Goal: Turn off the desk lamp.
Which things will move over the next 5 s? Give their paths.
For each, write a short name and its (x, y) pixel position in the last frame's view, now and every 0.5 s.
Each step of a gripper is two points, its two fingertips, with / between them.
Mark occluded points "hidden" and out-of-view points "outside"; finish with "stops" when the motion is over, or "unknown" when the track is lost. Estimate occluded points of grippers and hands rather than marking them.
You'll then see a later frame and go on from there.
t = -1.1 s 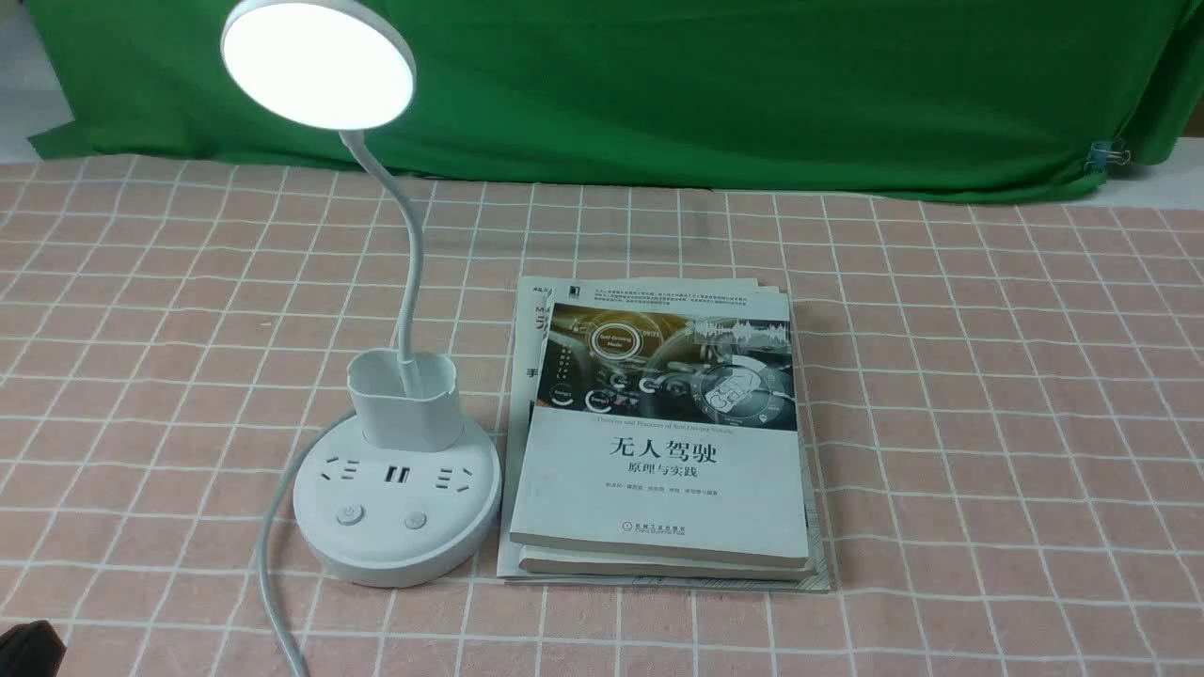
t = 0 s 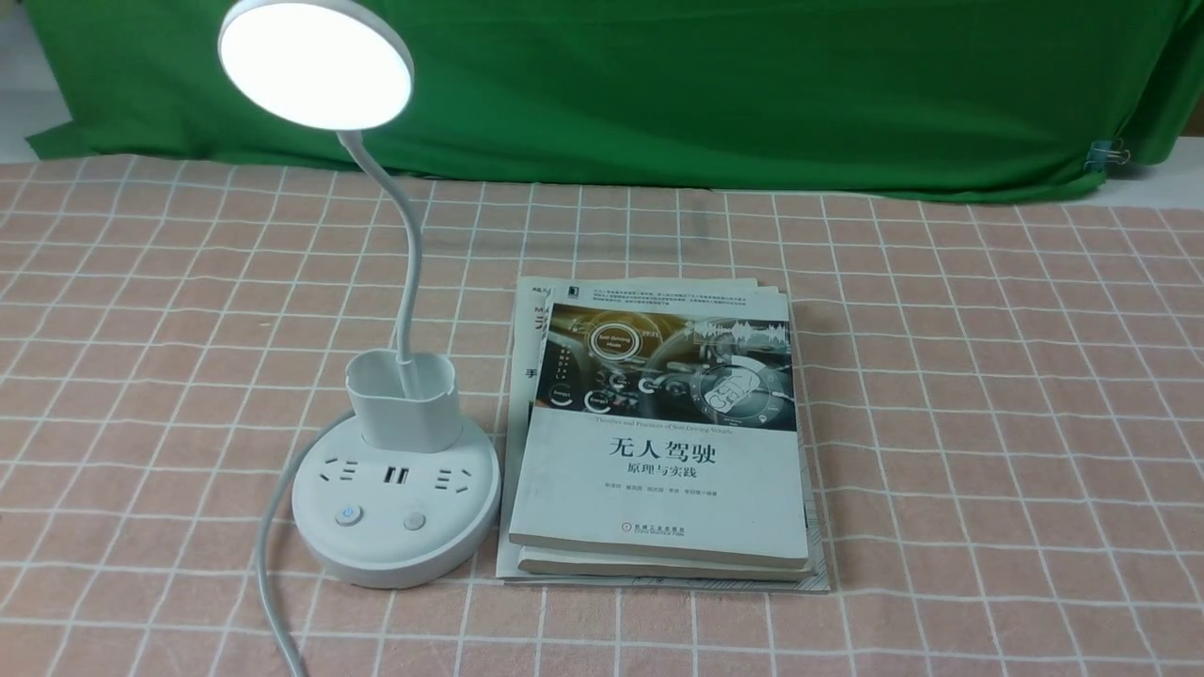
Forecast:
robot's left gripper: outside (160, 491)/(161, 491) (372, 511)/(373, 512) (440, 489)/(441, 489) (432, 477)/(433, 477) (438, 493)/(439, 493) (424, 449)/(425, 449) (428, 480)/(429, 480) (383, 476)/(384, 476) (314, 490)/(315, 491) (299, 486)/(300, 487)

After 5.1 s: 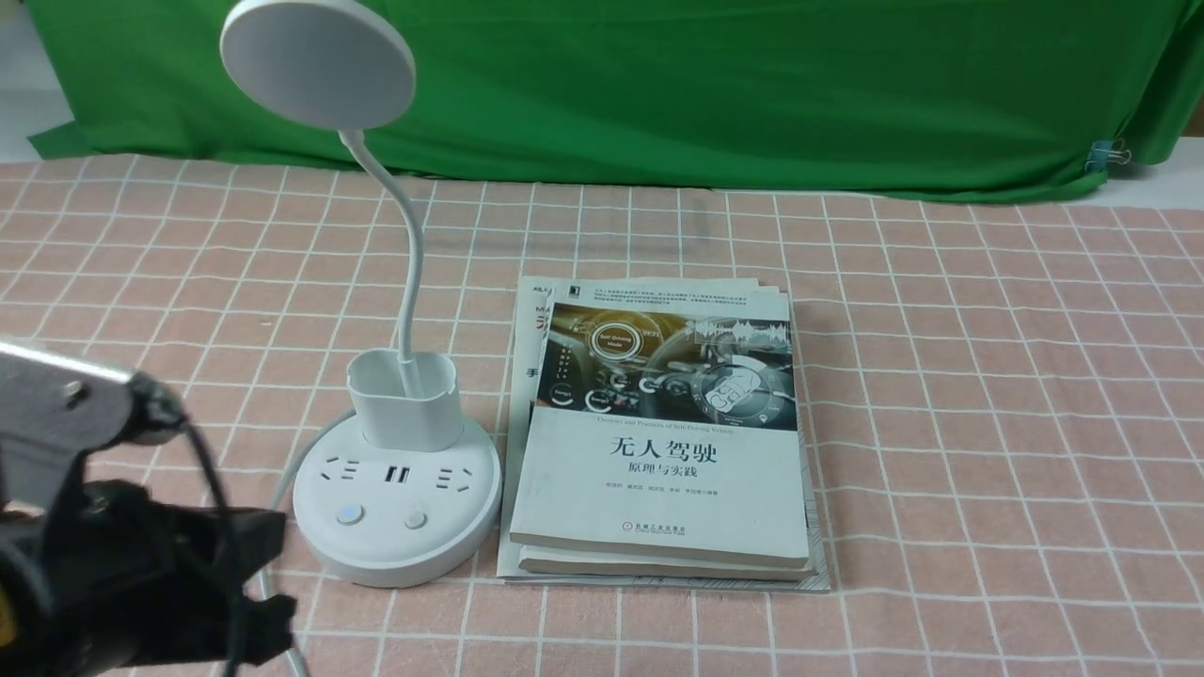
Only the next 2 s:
robot's left gripper: (279, 493)/(280, 494) (14, 572)/(15, 572) (44, 627)/(45, 627) (38, 617)/(39, 617) (38, 616)/(39, 616)

